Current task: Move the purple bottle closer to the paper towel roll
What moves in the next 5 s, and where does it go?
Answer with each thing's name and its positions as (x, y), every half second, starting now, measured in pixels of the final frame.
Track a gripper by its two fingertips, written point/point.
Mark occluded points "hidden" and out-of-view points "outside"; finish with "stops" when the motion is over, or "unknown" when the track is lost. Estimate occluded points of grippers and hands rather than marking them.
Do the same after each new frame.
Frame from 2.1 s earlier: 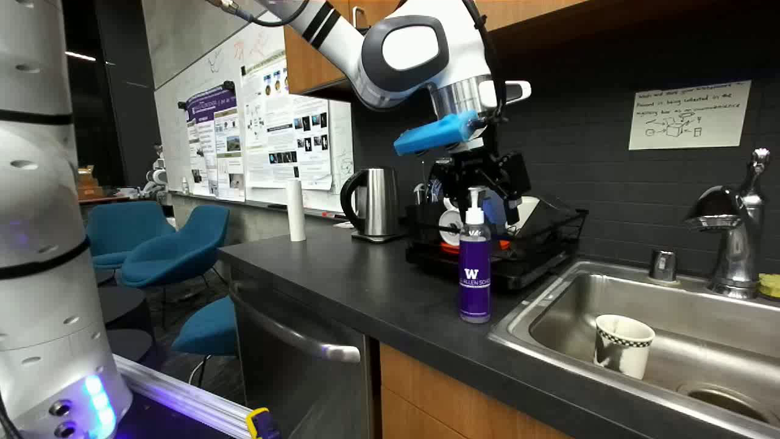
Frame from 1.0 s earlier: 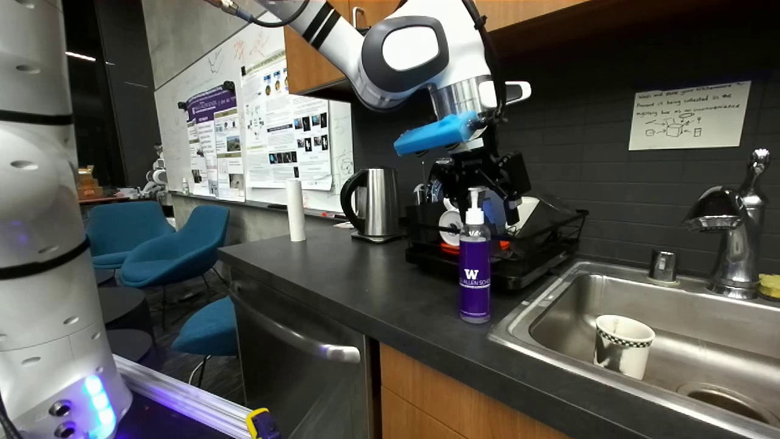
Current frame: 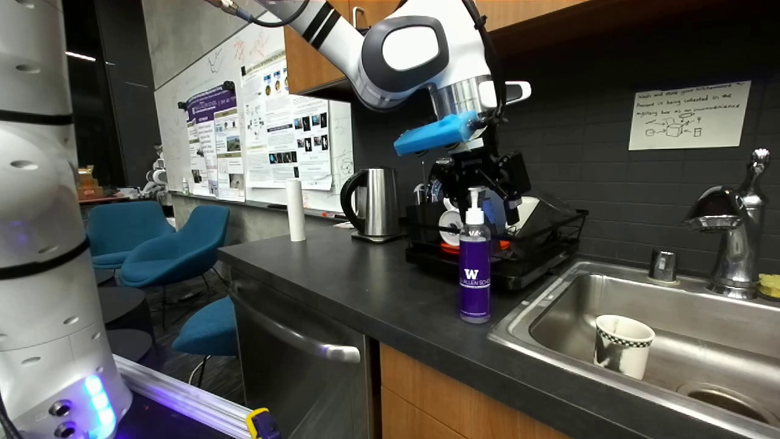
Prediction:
gripper: (512, 224)/(469, 222) (512, 224)/(469, 222) (512, 224)/(469, 222) (512, 224)/(469, 222) (512, 224)/(469, 222) (512, 223)/(469, 222) (516, 222)/(472, 222) (523, 211)/(478, 212) (515, 196)/(470, 198) (506, 194)/(462, 194) (498, 210)/(456, 206)

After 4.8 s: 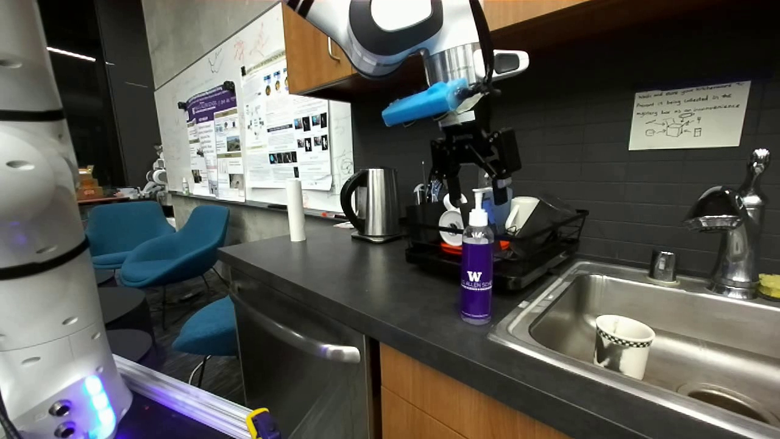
purple pump bottle: (477, 266) (477, 266) (478, 267) (481, 263) (467, 249) (441, 237) (418, 235) (399, 234) (386, 226) (379, 216) (367, 214)
gripper: (500, 204)/(458, 201) (495, 222)/(456, 218) (489, 237)/(469, 234) (492, 235)/(472, 233) (481, 218)/(462, 216) (454, 207)/(437, 204) (426, 211)/(409, 208) (407, 210)/(392, 209) (392, 206)/(377, 206) (387, 196)/(373, 197) (373, 193)/(360, 193)

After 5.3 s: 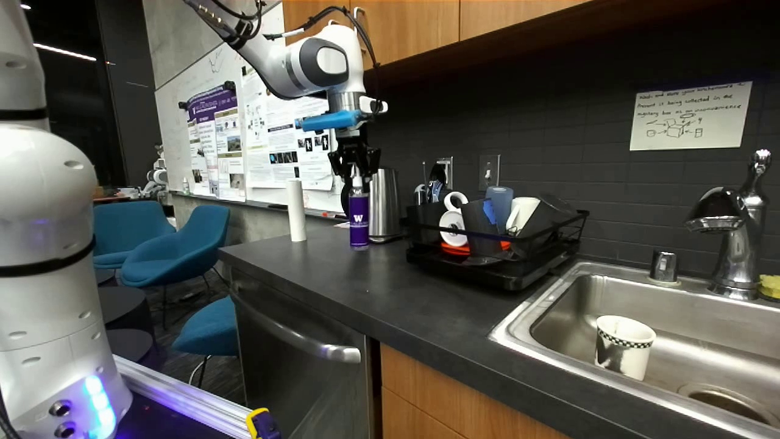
purple pump bottle: (358, 216) (350, 219) (344, 222) (344, 222) (340, 223) (334, 224) (331, 222) (330, 217) (324, 217) (317, 219) (313, 220)
gripper: (364, 194)/(351, 194) (351, 201)/(338, 201) (350, 202)/(337, 202) (350, 202)/(337, 202) (350, 202)/(337, 202) (343, 204)/(331, 204) (328, 205)/(317, 205) (334, 201)/(325, 200) (329, 199)/(319, 198) (321, 202)/(311, 201) (325, 200)/(305, 198)

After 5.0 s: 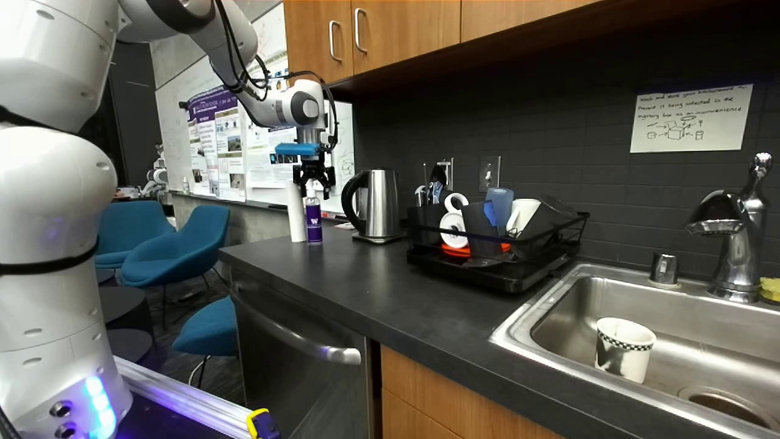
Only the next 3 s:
gripper: (325, 200)/(305, 198) (325, 199)/(303, 197) (325, 191)/(302, 191) (316, 187)/(294, 187) (303, 190)/(281, 190) (292, 204)/(270, 204) (275, 220)/(252, 219)

